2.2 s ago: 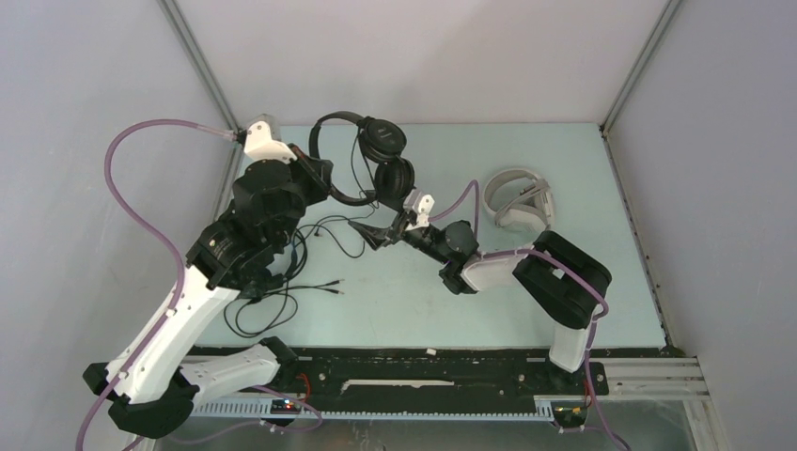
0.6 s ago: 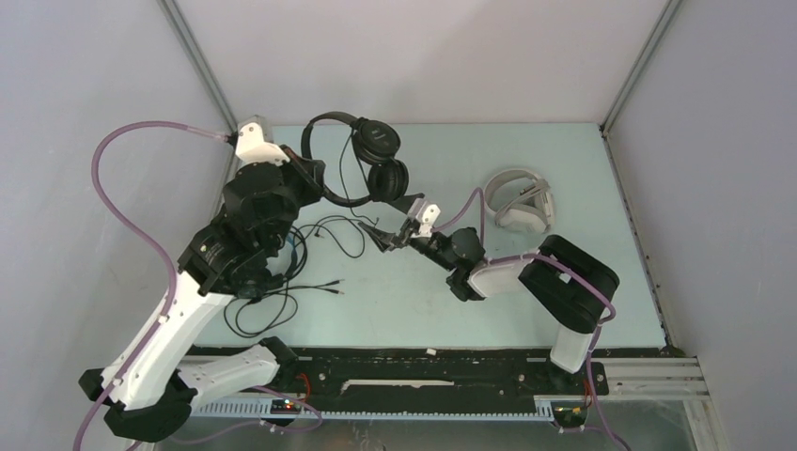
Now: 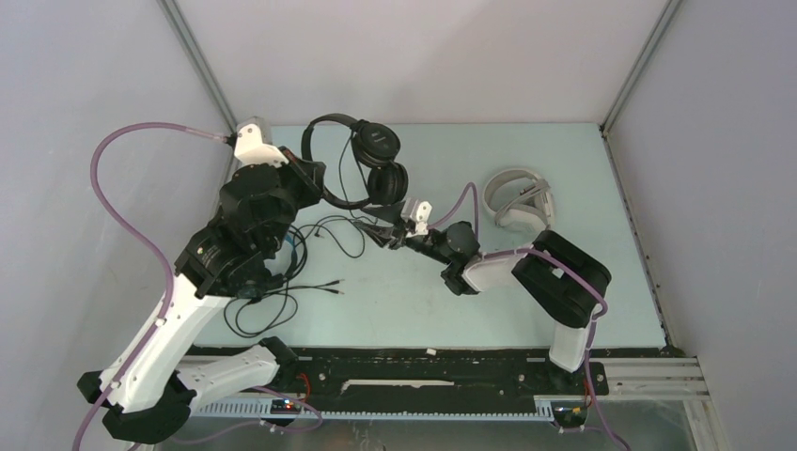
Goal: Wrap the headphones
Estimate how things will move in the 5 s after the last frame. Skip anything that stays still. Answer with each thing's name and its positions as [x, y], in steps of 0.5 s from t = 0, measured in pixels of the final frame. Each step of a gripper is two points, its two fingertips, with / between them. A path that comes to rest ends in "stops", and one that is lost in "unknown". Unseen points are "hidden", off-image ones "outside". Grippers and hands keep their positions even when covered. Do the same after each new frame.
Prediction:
black wired headphones: [364, 161] [355, 162] [361, 192] [367, 222] [373, 246] [374, 244] [371, 234] [373, 217] [372, 203] [371, 194] [373, 190]
robot's left gripper: [322, 164]/[322, 164] [310, 164]/[310, 164] [319, 179]/[319, 179] [334, 198]/[334, 198] [353, 193]/[353, 193] [357, 189]/[357, 189] [345, 183]/[345, 183] [329, 185]/[329, 185] [319, 190]/[319, 190] stops
robot's right gripper: [354, 219]/[359, 208] [380, 229]/[380, 229] [391, 217]/[391, 217] [402, 221]/[402, 221] [410, 262]/[410, 262] [409, 256]/[409, 256] [392, 237]/[392, 237] [368, 223]/[368, 222] [363, 223]/[364, 223] stops

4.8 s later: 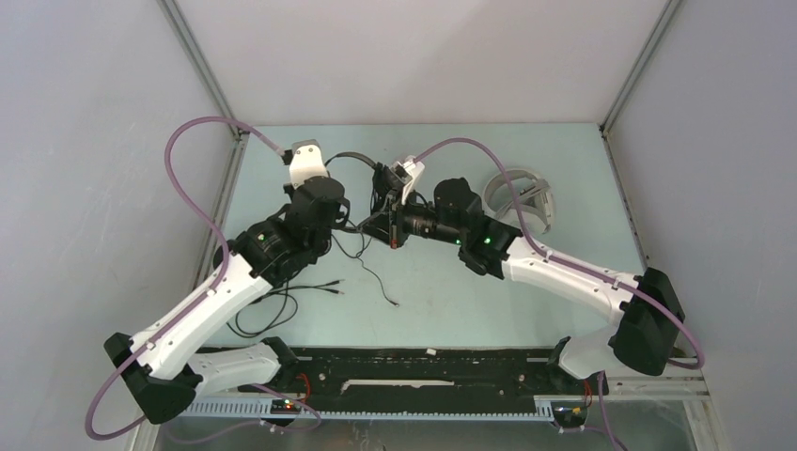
black wired headphones: [372, 193] [375, 183] [377, 180] [378, 191] [386, 219] [394, 231] [396, 234] [400, 238] [400, 243] stops
robot's left gripper: [322, 191]/[322, 191] [327, 185]/[327, 185] [326, 181]/[326, 181] [327, 184]/[327, 184] [341, 205]/[341, 205] [358, 207]/[358, 207] [358, 209]/[358, 209] [365, 208]/[365, 208] [364, 211]/[364, 211] stops
robot's right gripper: [358, 228]/[358, 228] [367, 232]/[370, 230] [381, 238]/[389, 230] [387, 222]/[387, 222] [408, 183]/[408, 183] [397, 183]/[397, 183] [389, 197]/[389, 197] [389, 180]/[389, 180] [395, 173]/[395, 173] [410, 161]/[410, 161] [420, 158]/[420, 158]

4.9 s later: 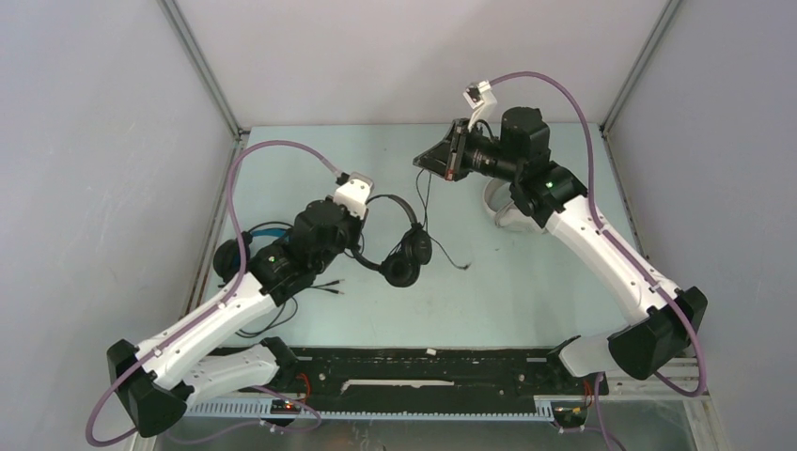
black wired headphones: [397, 247] [397, 252] [393, 245] [388, 235] [379, 218] [372, 199] [370, 191] [369, 188] [373, 195] [380, 212] [386, 229]
robot's left gripper: [363, 215]/[363, 215] [366, 217]/[366, 217] [353, 216]/[353, 216] [345, 213]/[345, 213] [330, 209]/[330, 209] [328, 200]/[328, 200] [328, 197]/[328, 197] [327, 196]/[327, 196] [326, 194]/[326, 194] [339, 202]/[339, 202] [345, 208]/[345, 208]
robot's right gripper: [416, 159]/[416, 159] [427, 158]/[427, 158] [428, 166]/[428, 166] [406, 198]/[406, 198] [373, 227]/[374, 226] [368, 227]/[369, 226] [373, 222]/[373, 222] [371, 224]/[371, 224] [376, 222]/[376, 222] [413, 170]/[413, 170] [404, 162]/[404, 162]

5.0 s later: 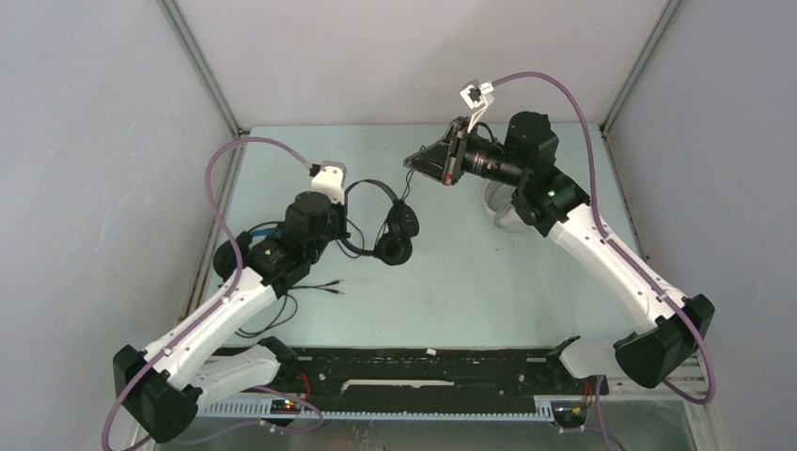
black wired headphones: [386, 229] [385, 226] [378, 215] [368, 198] [363, 189] [357, 184] [358, 189] [343, 173] [332, 163] [325, 163] [338, 183]
robot's left gripper: [344, 208]/[344, 208] [342, 210]/[342, 210] [333, 208]/[333, 208] [328, 204]/[328, 204] [325, 199]/[325, 199] [320, 193]/[320, 193] [326, 191]/[326, 191] [314, 177]/[314, 177] [305, 169]/[305, 169] [301, 166]/[301, 166] [303, 182]/[303, 182]
robot's right gripper: [405, 161]/[405, 161] [385, 196]/[385, 196] [361, 224]/[361, 224] [365, 228]/[366, 228] [366, 230]/[366, 230] [390, 209]/[390, 209] [435, 188]/[435, 188] [415, 233]/[415, 233] [413, 248]/[413, 248] [422, 244]/[422, 244] [448, 209]/[448, 209]

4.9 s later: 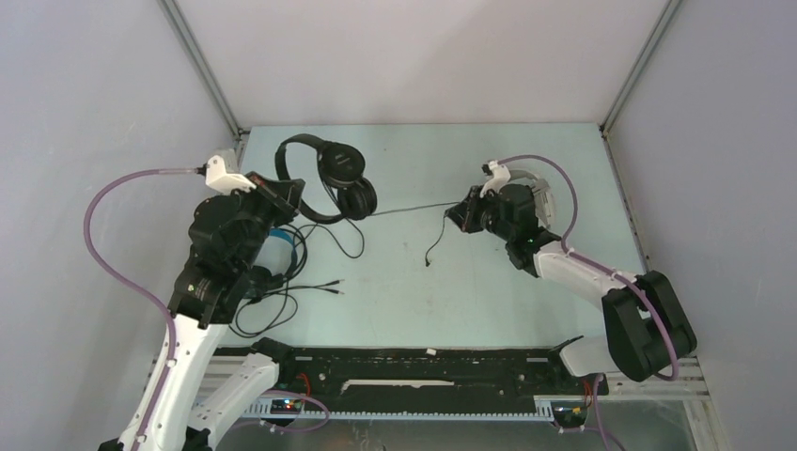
black wired headphones: [335, 178] [358, 215] [378, 245] [371, 249] [368, 231] [364, 213] [368, 190] stops
robot's left gripper: [301, 180]/[301, 180] [326, 200]/[326, 200] [343, 218]/[343, 218] [335, 221]/[335, 221] [330, 218]/[330, 218] [329, 213]/[329, 213] [331, 197]/[331, 197] [334, 193]/[334, 193] stops
robot's right gripper: [448, 211]/[448, 211] [449, 177]/[449, 177] [449, 161]/[449, 161] [424, 181]/[425, 181] [376, 236]/[376, 236] [359, 248]/[359, 248] [372, 242]/[372, 241] [378, 233]/[382, 230] [374, 251]/[386, 230] [368, 252]/[379, 231] [370, 271]/[379, 252]

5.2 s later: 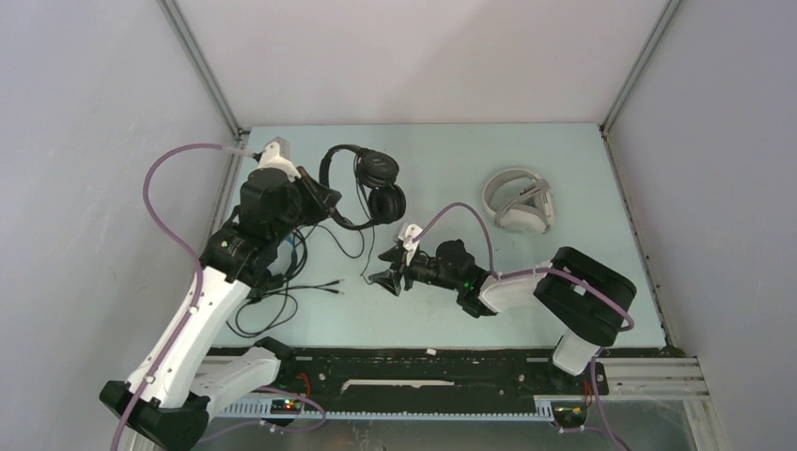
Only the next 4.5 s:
black wired headphones: [371, 186] [369, 179] [369, 179] [369, 179] [369, 190] [374, 226] [364, 243] [361, 249] [358, 235] [356, 213]
robot's left gripper: [339, 194]/[339, 194] [337, 187]/[337, 187] [338, 187]/[338, 187] [339, 186]/[339, 186] [334, 186]/[334, 186] [352, 207]/[352, 207] [338, 219]/[338, 219] [332, 211]/[332, 211] [323, 199]/[323, 199] [306, 193]/[306, 193]
robot's right gripper: [369, 276]/[377, 257] [369, 280]/[377, 258] [364, 282]/[368, 266] [359, 268]/[360, 267] [387, 255]/[387, 255] [412, 225]/[412, 225] [415, 221]/[415, 221] [406, 240]/[406, 240] [371, 233]/[371, 233] [348, 220]/[349, 219]

